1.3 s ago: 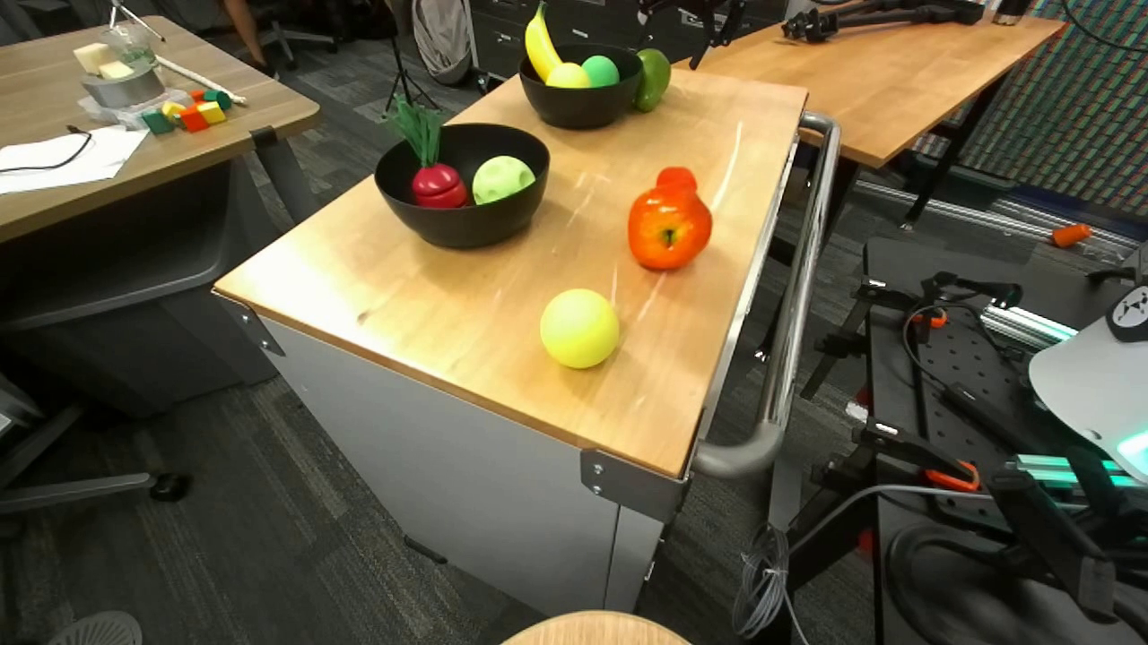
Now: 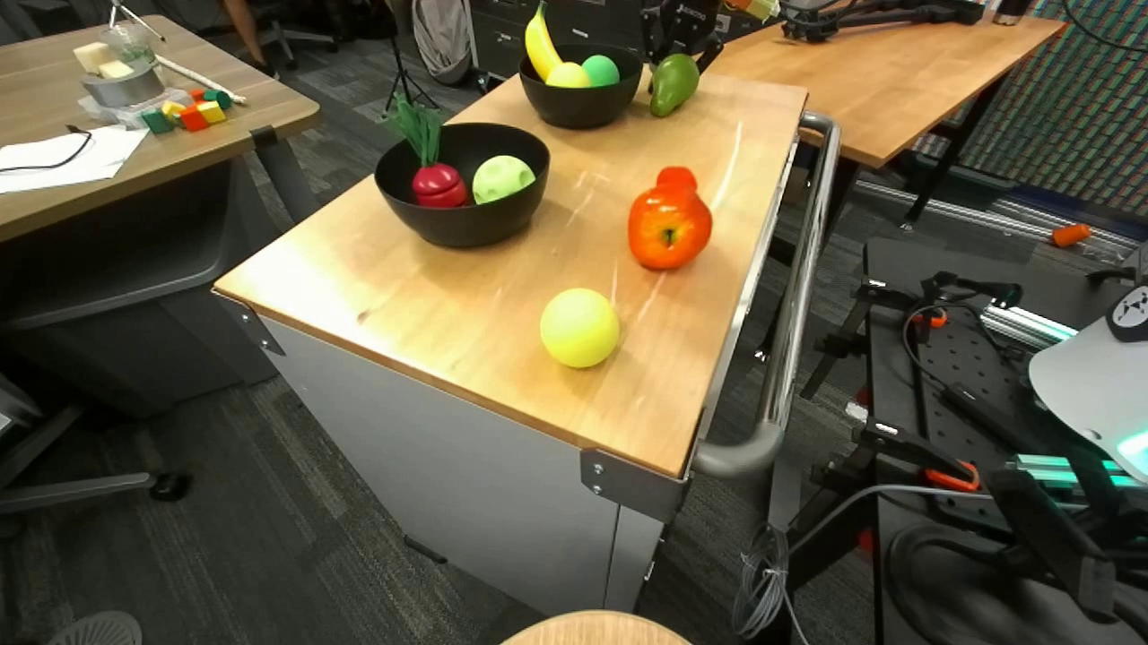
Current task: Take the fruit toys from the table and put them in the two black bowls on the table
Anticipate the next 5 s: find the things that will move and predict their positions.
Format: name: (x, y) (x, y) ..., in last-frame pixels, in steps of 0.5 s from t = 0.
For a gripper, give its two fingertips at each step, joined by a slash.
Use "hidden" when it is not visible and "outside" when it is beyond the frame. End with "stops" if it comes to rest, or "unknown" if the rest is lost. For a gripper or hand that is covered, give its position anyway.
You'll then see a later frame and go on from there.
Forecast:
green toy pear: (673, 84) (678, 85) (682, 87) (687, 88) (682, 91) (685, 81) (688, 32) (637, 19) (612, 33) (604, 60) (603, 72)
gripper: (660, 98)/(651, 94) (681, 96)/(650, 89) (717, 97)/(664, 97) (715, 103)/(660, 105) (702, 111)/(656, 113) (701, 112)/(663, 114) (703, 55)/(662, 54) (633, 28)/(594, 22) (611, 61)/(579, 62) (597, 50)/(565, 51) (608, 31)/(563, 22)

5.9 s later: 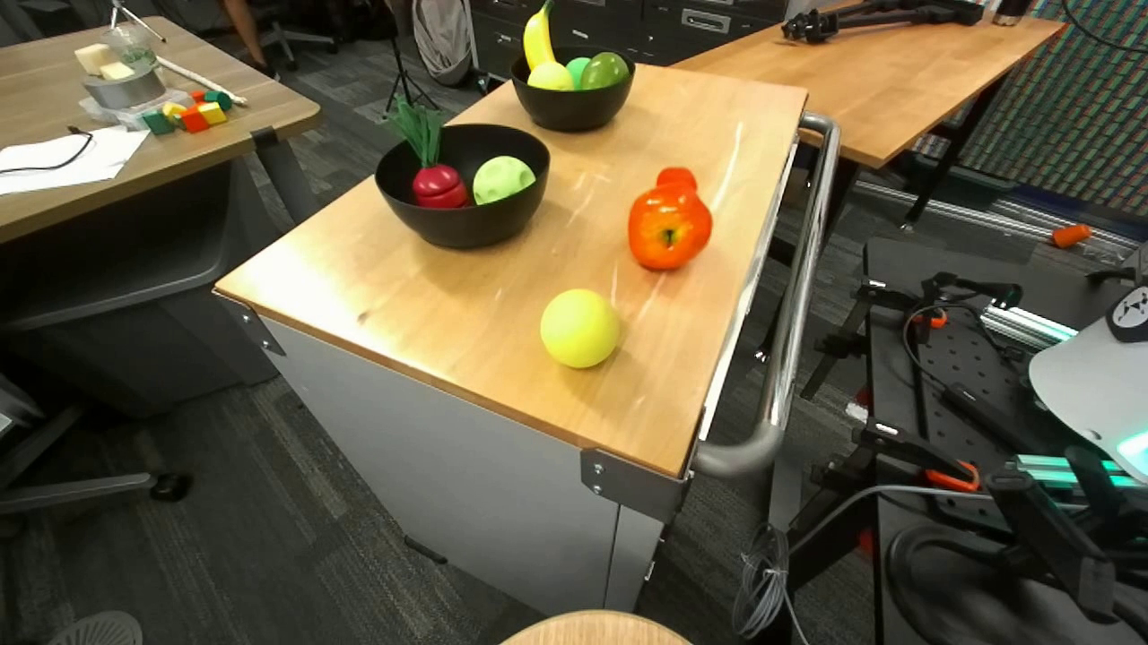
red toy strawberry: (676, 185) (676, 185) (676, 185) (676, 185) (676, 185) (675, 185) (651, 183) (642, 180) (651, 190) stops
gripper: outside outside (779, 56)/(750, 51) (744, 131)/(710, 128) (725, 175)/(692, 178) (708, 192)/(680, 196) (687, 201)/(679, 203) (593, 120)/(591, 121) (590, 77)/(577, 87) (641, 76)/(601, 95) (640, 87)/(593, 109)

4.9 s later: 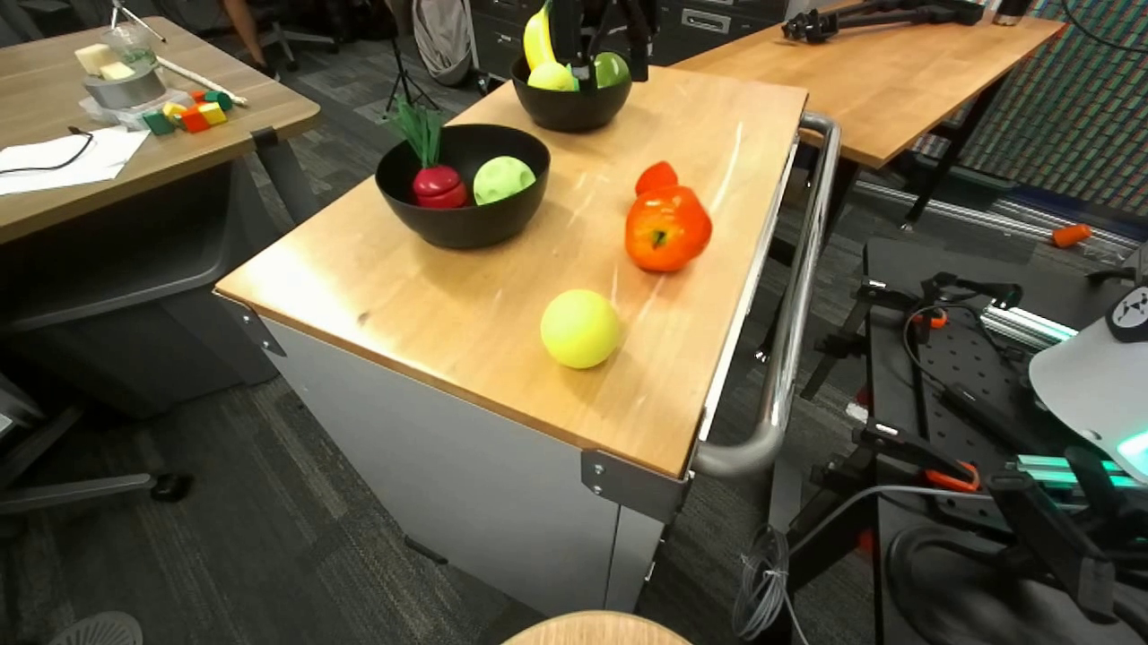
red toy strawberry: (657, 183) (648, 184) (661, 187) (653, 188) (651, 188) (656, 189) (669, 184) (667, 163) (604, 82) (496, 99) (441, 104)
black bowl: (463, 185) (463, 185) (463, 185) (463, 185) (463, 185) (463, 185) (463, 185) (463, 185) (463, 185) (464, 180) (486, 171)
pale green toy guava: (504, 183) (504, 183) (504, 183) (504, 183) (504, 183) (504, 183) (504, 183) (504, 183) (504, 183) (501, 175) (496, 158)
gripper: (639, 83)/(594, 103) (657, 85)/(609, 112) (643, 130)/(601, 154) (628, 168)/(590, 192) (655, 149)/(617, 181) (674, 169)/(638, 203) (685, 195)/(661, 217) (679, 185)/(662, 204) (612, 88)/(598, 116) (490, 103)/(480, 130) (439, 114)/(433, 142)

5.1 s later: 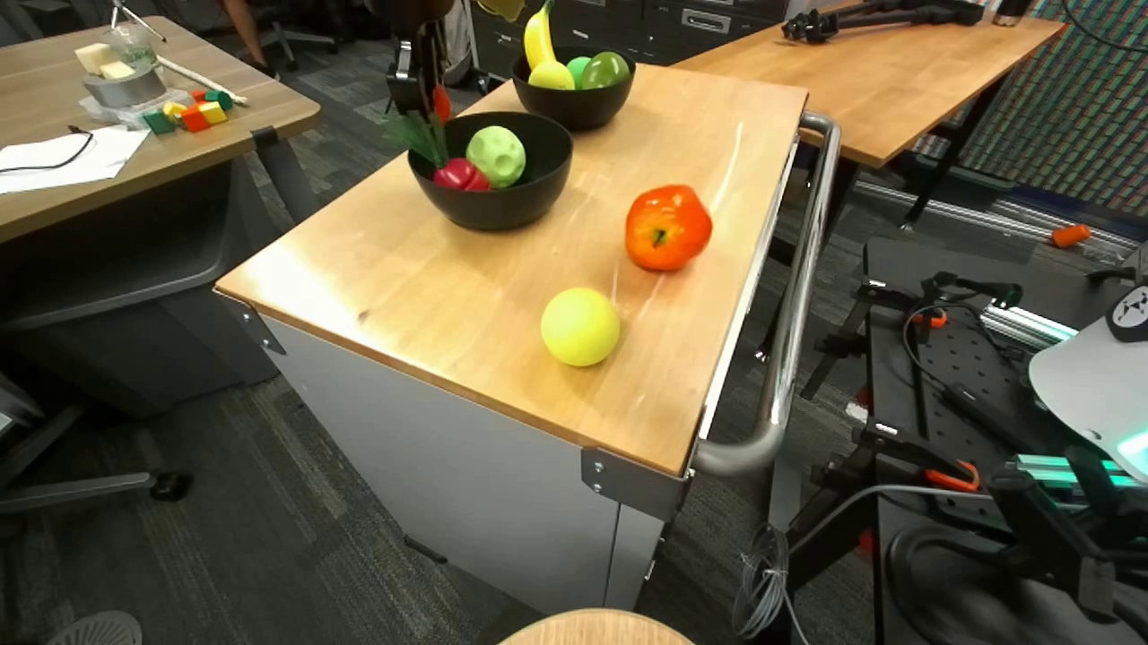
red toy strawberry: (436, 104) (443, 108) (466, 174) (474, 172) stops
toy radish with green leaves: (443, 159) (464, 156) (481, 159) (469, 155) stops
pale green toy guava: (495, 156) (510, 154) (522, 156) (526, 167) stops
gripper: (434, 113)/(429, 140) (444, 118)/(440, 146) (465, 104)/(460, 156) (531, 28)/(530, 93) (606, 41)/(619, 110) (599, 113)/(637, 169) (612, 93)/(680, 138) (620, 120)/(696, 158) (652, 165)/(739, 189) (650, 195)/(732, 222) (649, 223)/(715, 248)

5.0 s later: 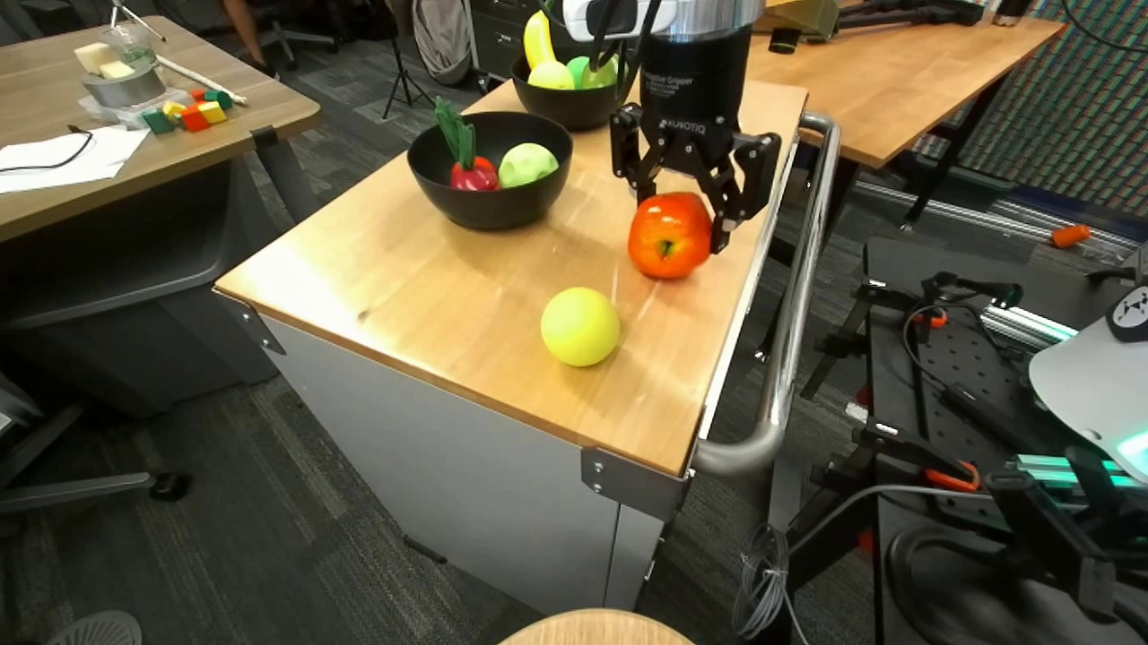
large red-orange toy apple: (671, 237) (604, 154) (537, 108) (486, 93) (471, 119) (478, 118) (509, 118) stops
gripper: (649, 223)/(715, 248) (596, 146)/(648, 190) (529, 50)/(551, 110) (495, 84)/(505, 142) (482, 103)/(493, 170) (515, 91)/(538, 160) (586, 117)/(636, 180) (598, 194)/(646, 251) (590, 252)/(628, 316) (579, 273)/(617, 338) (564, 303)/(588, 347)

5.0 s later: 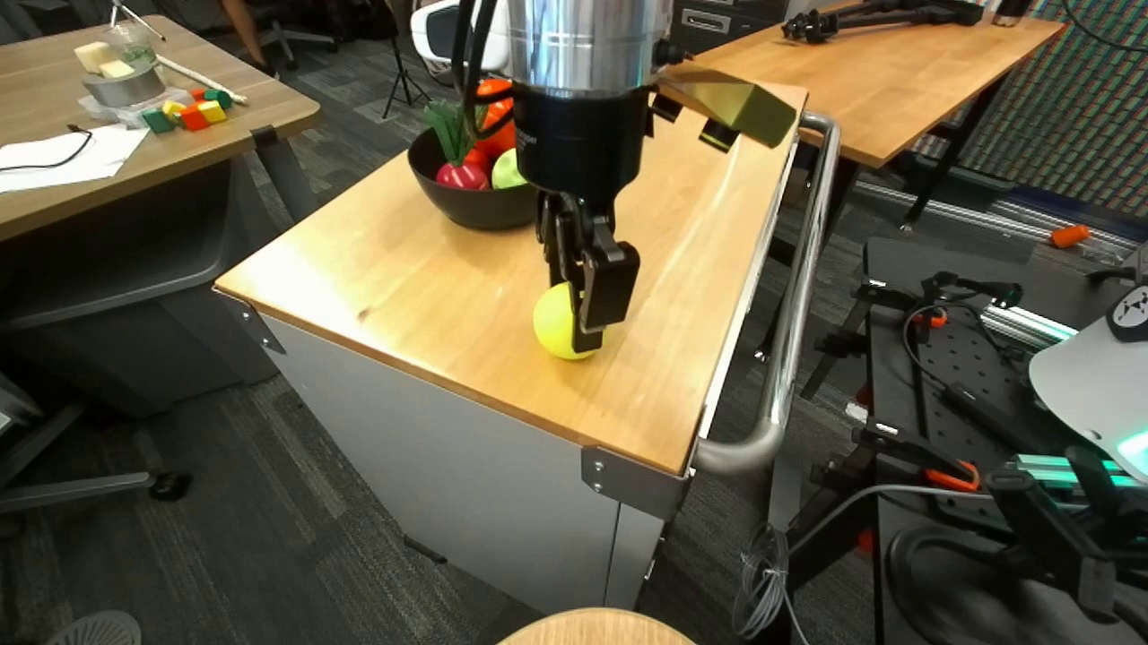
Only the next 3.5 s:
red toy strawberry: (474, 167) (474, 167) (474, 167) (457, 170) (449, 174) (455, 180) stops
round yellow toy fruit: (572, 321) (534, 199) (502, 59) (470, 96) (450, 124) (448, 138) stops
toy radish with green leaves: (459, 156) (459, 156) (459, 156) (468, 164) (476, 170) (482, 173) stops
gripper: (564, 303)/(588, 347) (527, 182)/(546, 220) (500, 47)/(504, 85) (463, 90)/(463, 123) (461, 112)/(463, 161) (487, 84)/(493, 147) outside/(529, 8) outside/(538, 21)

